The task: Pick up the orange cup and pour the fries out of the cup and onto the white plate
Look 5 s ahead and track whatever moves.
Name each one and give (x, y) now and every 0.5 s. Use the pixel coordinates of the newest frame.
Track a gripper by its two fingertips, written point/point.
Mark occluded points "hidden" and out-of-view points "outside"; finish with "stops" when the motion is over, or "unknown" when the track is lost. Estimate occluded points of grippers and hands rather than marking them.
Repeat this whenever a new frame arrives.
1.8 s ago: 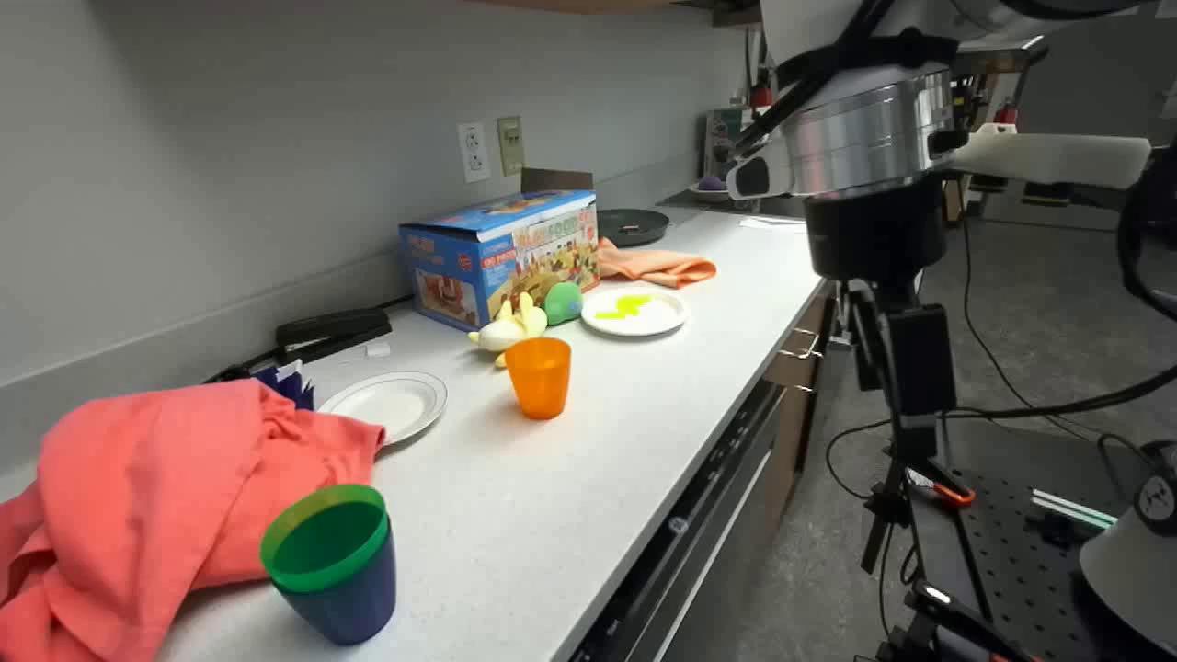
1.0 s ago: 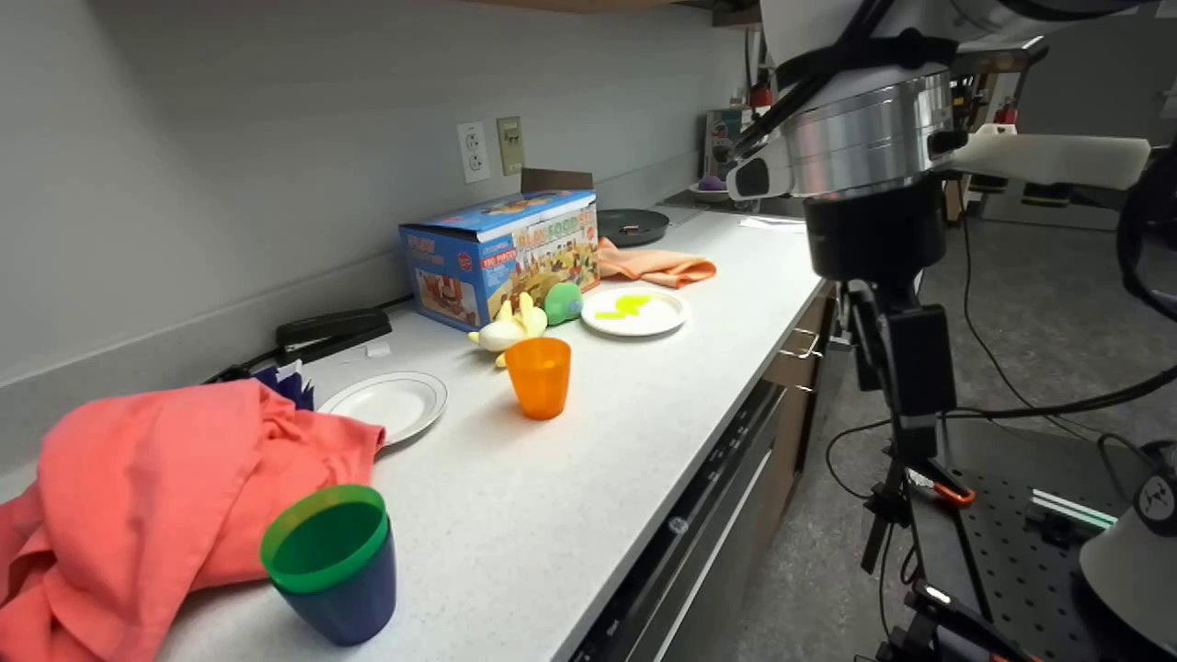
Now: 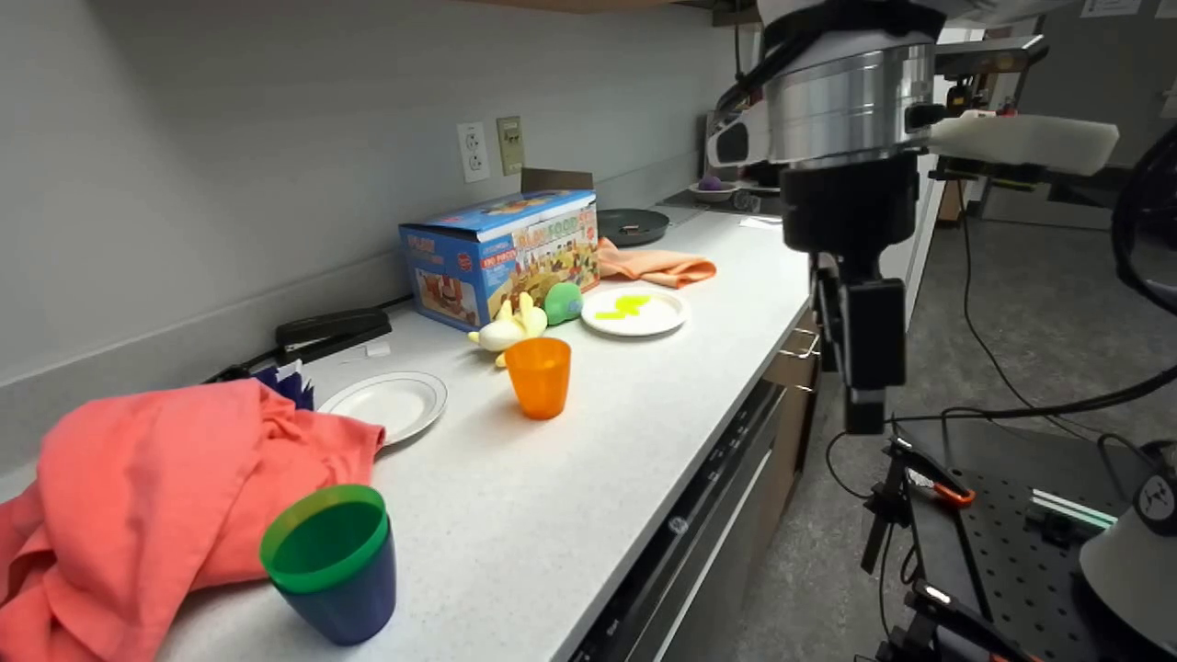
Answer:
gripper: (833, 368)/(859, 426) (747, 327)/(751, 376) (647, 309)/(622, 353) (620, 311)/(587, 354) (617, 313)/(582, 355) (600, 302)/(557, 335) (561, 326)/(517, 361) (527, 360)/(483, 400) (504, 380)/(468, 413) (497, 388)/(488, 397) (509, 359)/(507, 360)

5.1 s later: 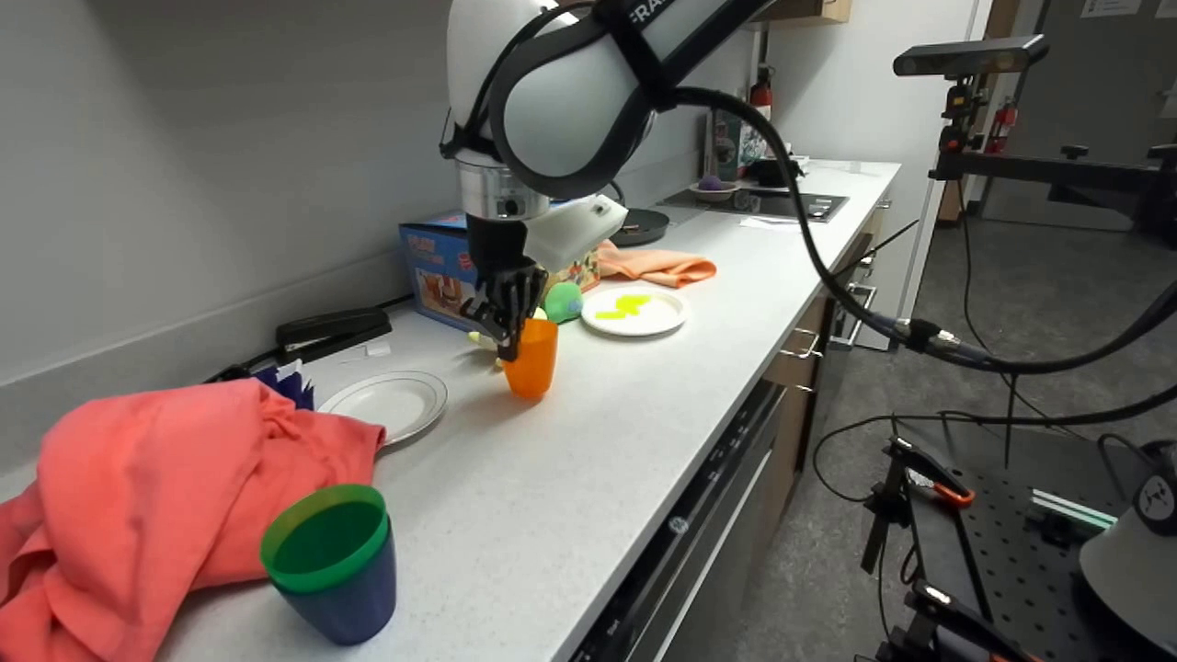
orange plastic cup: (528, 359) (536, 300) (576, 257) (610, 237) (623, 230) (623, 230) (623, 230) (623, 230) (631, 252) (639, 252) (628, 243)
gripper: (510, 354)/(508, 356) (515, 296)/(513, 297) (554, 247)/(552, 248) (594, 222)/(592, 222) (603, 214)/(601, 215) (603, 216)/(601, 217) (603, 216)/(601, 217) (603, 216)/(601, 217) (611, 238)/(609, 238) (625, 237)/(623, 236) (611, 222)/(610, 221)

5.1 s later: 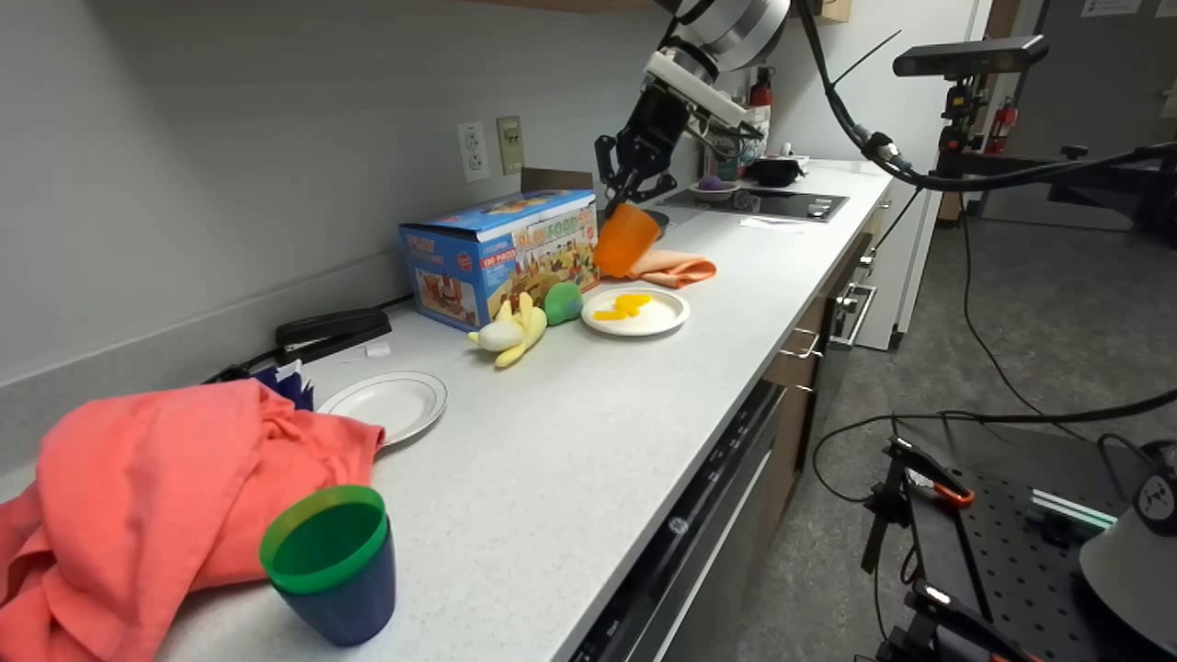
orange plastic cup: (625, 241) (627, 242) (603, 234) (591, 219) (578, 205) (572, 192) (590, 184) (632, 211) (650, 258) (631, 279) (619, 285)
gripper: (612, 222)/(610, 221) (616, 227)/(614, 225) (595, 220)/(594, 218) (582, 204)/(580, 202) (579, 195)/(578, 193) (566, 175)/(565, 173) (578, 166)/(577, 164) (616, 195)/(614, 193) (639, 249)/(638, 247) (621, 261)/(618, 261) (601, 256)/(599, 256)

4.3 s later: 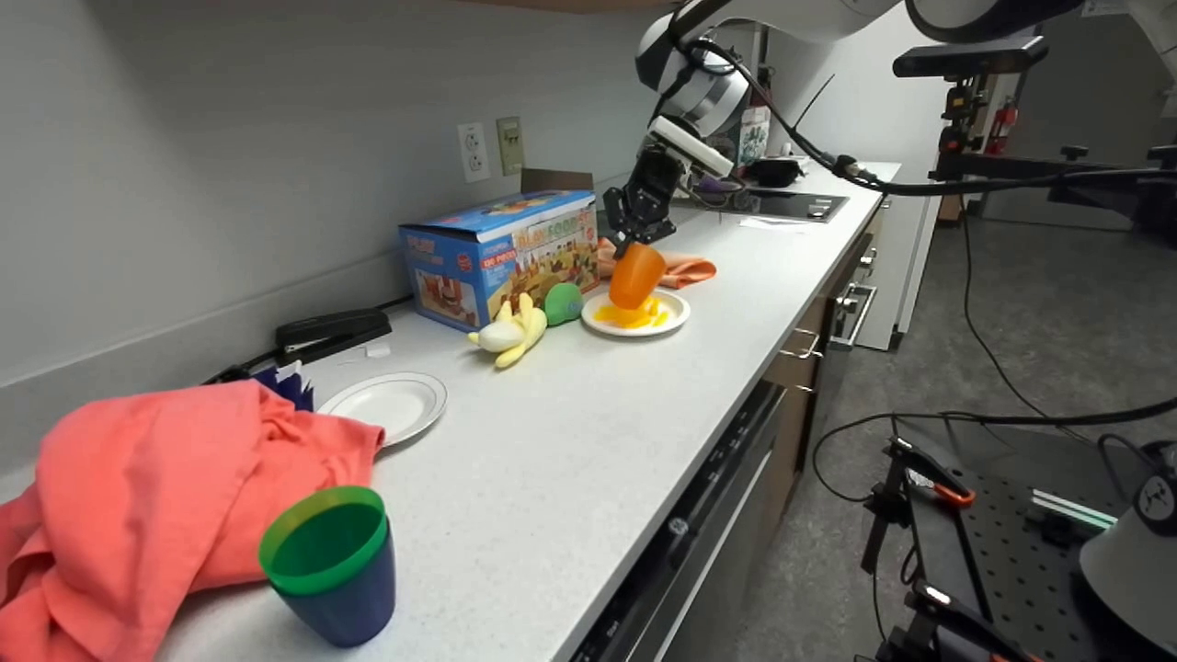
orange plastic cup: (636, 276) (624, 282) (612, 288) (601, 295) (600, 305) (600, 316) (603, 316) (623, 326) (650, 338) (691, 362) (688, 366)
gripper: (624, 261)/(622, 260) (610, 256)/(608, 256) (597, 263)/(595, 264) (587, 288)/(585, 289) (584, 304)/(583, 305) (586, 310)/(585, 311) (588, 311)/(587, 313) (595, 305)/(582, 316) (605, 290)/(575, 314) (611, 284)/(578, 309) (613, 282)/(579, 306)

